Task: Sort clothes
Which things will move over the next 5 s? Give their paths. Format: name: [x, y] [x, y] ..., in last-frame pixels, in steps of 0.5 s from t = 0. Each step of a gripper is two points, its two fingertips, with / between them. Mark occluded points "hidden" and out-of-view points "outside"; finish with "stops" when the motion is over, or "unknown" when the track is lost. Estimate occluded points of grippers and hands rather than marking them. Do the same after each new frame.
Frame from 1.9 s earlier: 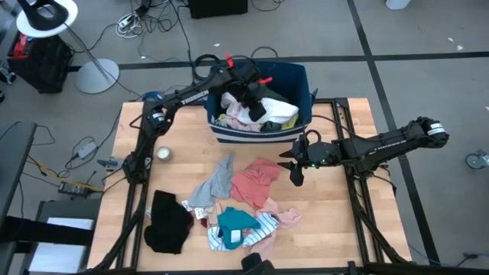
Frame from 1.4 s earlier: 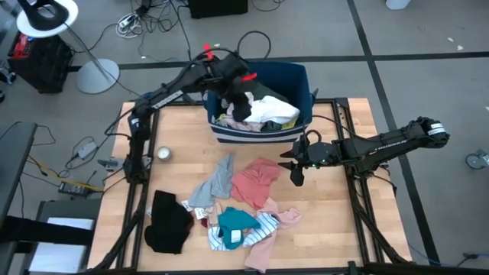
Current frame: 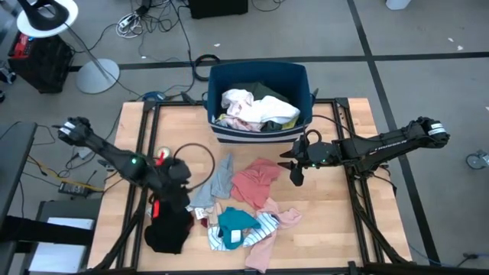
black garment: [168, 223] [168, 223] [169, 224] [176, 218] [193, 192] [244, 142] [250, 132] [256, 123] [262, 113] [259, 112] [257, 111]
robot's left gripper: [189, 183]/[192, 190] [174, 196]/[178, 202] [173, 205]/[176, 208] [197, 199]/[197, 199] [217, 178]/[217, 178] [230, 124]/[230, 124] [254, 67]/[254, 67] [265, 99]/[265, 99] [266, 116]/[269, 120] [264, 112]/[267, 118] [259, 116]/[261, 124]

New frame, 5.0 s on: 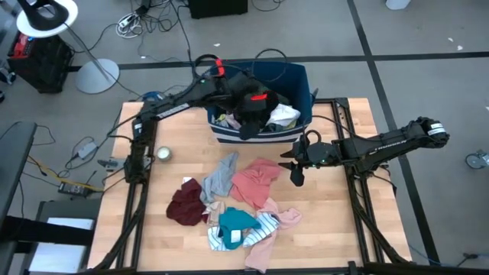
coral pink garment: [254, 183] [254, 183] [254, 183] [254, 183] [254, 183] [253, 178] [252, 157] [250, 128] [248, 104] [244, 110] [244, 110]
robot's left gripper: [259, 116]/[261, 124] [256, 118]/[257, 127] [230, 140]/[231, 148] [205, 156]/[205, 163] [207, 163]/[206, 170] [207, 160]/[207, 167] stops
robot's right gripper: [279, 164]/[281, 157] [280, 167]/[283, 159] [280, 169]/[282, 161] [268, 177]/[270, 170] [258, 177]/[260, 169] [260, 181]/[262, 177] [264, 163]/[264, 163] [256, 113]/[256, 112] [254, 95]/[254, 95] [248, 116]/[252, 112] [250, 116]/[255, 110]

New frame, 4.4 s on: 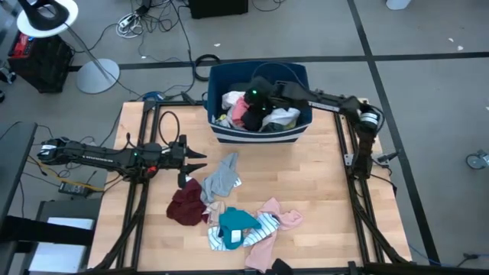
grey-blue garment: [219, 180] [219, 180] [219, 180] [219, 180] [219, 180] [219, 180] [219, 181] [224, 182] [240, 165] [253, 129] [257, 110]
robot's right gripper: [249, 113]/[252, 110] [248, 119]/[253, 113] [262, 101]/[268, 95] [267, 133]/[270, 124] [247, 166]/[248, 156] [231, 175]/[232, 166] [227, 181]/[229, 173] [241, 177]/[241, 177] [251, 156]/[251, 156] [264, 110]/[264, 110] [278, 93]/[278, 93]

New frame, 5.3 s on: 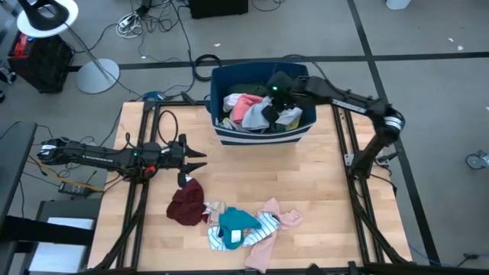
grey-blue garment: [260, 114] [262, 113] [264, 112] [266, 109] stops
maroon garment: [187, 203] [187, 203] [187, 203] [187, 203] [187, 203] [187, 203] [187, 204] [186, 206] [190, 192] [233, 135] [254, 107]
robot's left gripper: [207, 156]/[207, 163] [207, 156]/[207, 163] [207, 155]/[207, 163] [206, 151]/[207, 159] [204, 158]/[204, 164] [196, 176]/[197, 181] [195, 185]/[197, 190] [195, 194]/[196, 194] [199, 178]/[199, 178] [228, 123]/[228, 123] [245, 51]/[245, 51]
robot's right gripper: [274, 104]/[274, 103] [266, 117]/[271, 114] [275, 105]/[280, 101] [287, 123]/[291, 117] [288, 165]/[291, 157] [283, 170]/[285, 163] stops

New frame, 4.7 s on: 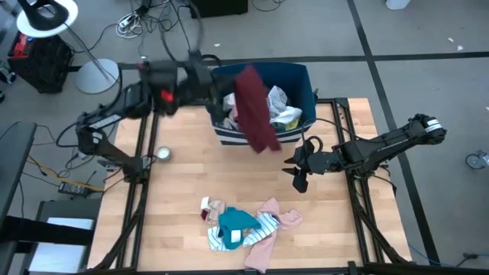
robot's left gripper: [237, 80]/[237, 80] [252, 70]/[252, 70] [265, 109]/[265, 110] [263, 119]/[266, 122] [259, 104]/[261, 109] [247, 119]/[248, 125] [252, 136]/[253, 143] [247, 160]/[248, 166] [219, 165]/[219, 171] [212, 170]/[213, 175] [214, 172]/[214, 178]
robot's right gripper: [283, 170]/[285, 162] [283, 170]/[285, 163] [283, 170]/[285, 163] [283, 170]/[285, 163] [283, 170]/[286, 163] [284, 170]/[286, 163] [285, 174]/[287, 167] [287, 180]/[288, 173] [278, 185]/[280, 177] [279, 197]/[279, 190] [279, 208]/[279, 201]

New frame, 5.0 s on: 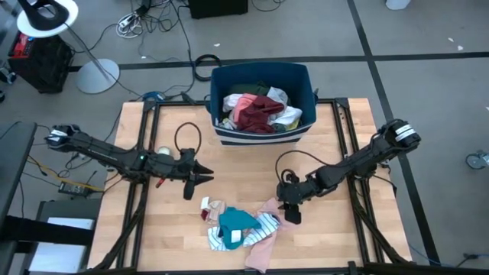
light pink garment: [280, 215] [281, 212] [282, 209] [267, 176] [247, 126] [255, 78] [254, 87] [252, 96] [252, 101] stops
robot's left gripper: [214, 172]/[214, 178] [217, 181]/[218, 186] [218, 183]/[218, 188] [218, 183]/[218, 188] [218, 183]/[218, 188] [219, 182]/[219, 188] [219, 182]/[219, 188] [219, 181]/[219, 188] [219, 181]/[219, 188] [221, 181]/[221, 187] [223, 180]/[222, 186]
robot's right gripper: [279, 208]/[279, 201] [276, 210]/[277, 202] [278, 195]/[278, 195] [267, 167]/[267, 167] [253, 107]/[253, 107] [262, 54]/[262, 54] [259, 89]/[260, 89] [259, 111]/[262, 108] [264, 105]/[268, 100] [275, 107]/[278, 102] [293, 128]/[296, 121]

